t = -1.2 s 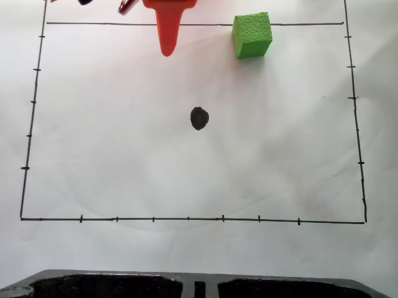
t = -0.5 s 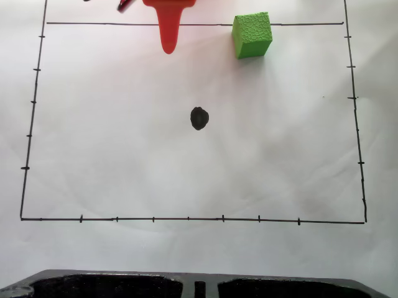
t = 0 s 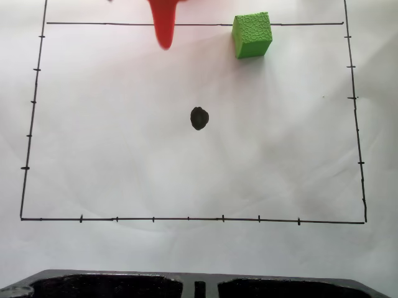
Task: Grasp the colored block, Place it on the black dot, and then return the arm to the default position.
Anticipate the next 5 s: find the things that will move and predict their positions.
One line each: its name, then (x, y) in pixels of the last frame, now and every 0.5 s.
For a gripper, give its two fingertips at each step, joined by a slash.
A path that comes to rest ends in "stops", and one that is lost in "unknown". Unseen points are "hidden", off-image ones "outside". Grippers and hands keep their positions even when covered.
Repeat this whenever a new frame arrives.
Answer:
green block: (252, 35) (252, 35) (252, 35) (252, 35) (252, 35) (252, 35) (251, 35) (251, 35) (250, 35) (247, 39) (232, 62)
orange gripper: (165, 49)/(164, 43) outside outside outside outside (255, 52)/(252, 9) (255, 52)/(251, 12) (255, 52)/(250, 17) (254, 52)/(248, 21) (252, 55)/(246, 28) (238, 77)/(232, 52)

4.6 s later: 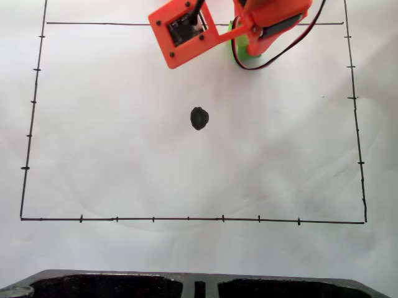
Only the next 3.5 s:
green block: (246, 40) (229, 67) (205, 101) (201, 112) (193, 118) stops
orange gripper: (252, 55)/(245, 30) (234, 82)/(228, 57) (210, 120)/(205, 93) (205, 131)/(199, 104) (195, 140)/(190, 107) (196, 123)/(183, 89) (197, 105)/(176, 70) (198, 87)/(169, 51)

